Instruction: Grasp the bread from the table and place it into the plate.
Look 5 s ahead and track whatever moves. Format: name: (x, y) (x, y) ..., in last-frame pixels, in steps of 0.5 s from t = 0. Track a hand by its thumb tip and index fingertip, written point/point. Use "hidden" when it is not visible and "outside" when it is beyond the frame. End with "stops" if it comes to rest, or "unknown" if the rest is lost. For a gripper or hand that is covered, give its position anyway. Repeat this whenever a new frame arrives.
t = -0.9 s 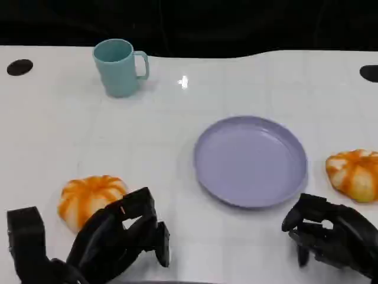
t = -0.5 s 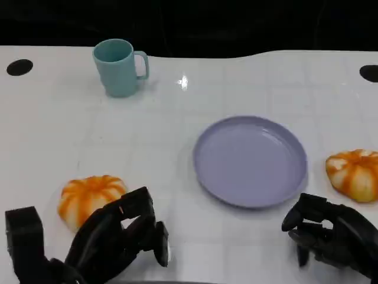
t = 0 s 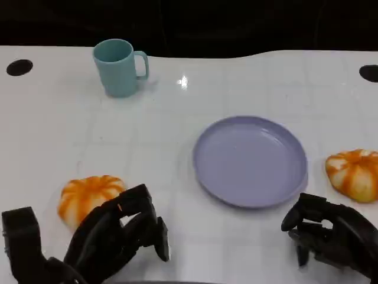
orange striped bread roll: (93, 205) (93, 205) (93, 205) (93, 205) (93, 205) (93, 203) (94, 199) (103, 185) (122, 160) (160, 141) (195, 131)
left black robot hand: (147, 215)/(155, 225) (151, 224)/(170, 191) (146, 236)/(162, 179) (108, 241)/(136, 176) (96, 241)/(127, 182) (92, 238)/(124, 184) (98, 227)/(123, 190) (109, 211)/(130, 181) (128, 186)/(148, 156) (166, 167)/(185, 133) (198, 157)/(217, 123)

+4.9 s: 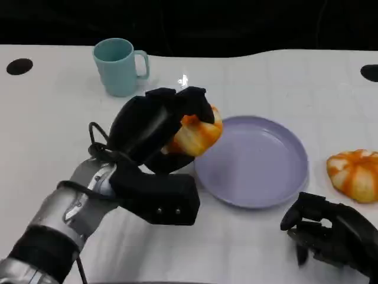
orange striped bread roll: (190, 131) (215, 133) (236, 137) (237, 154) (234, 165) stops
left black robot hand: (194, 157)/(212, 122) (216, 159)/(238, 127) (236, 163)/(261, 132) (231, 168)/(265, 133) (223, 167)/(269, 125) (226, 169)/(270, 119) (239, 174)/(253, 118) (211, 187)/(225, 156) (187, 201)/(200, 192) (172, 215)/(182, 214) (167, 220)/(178, 219)

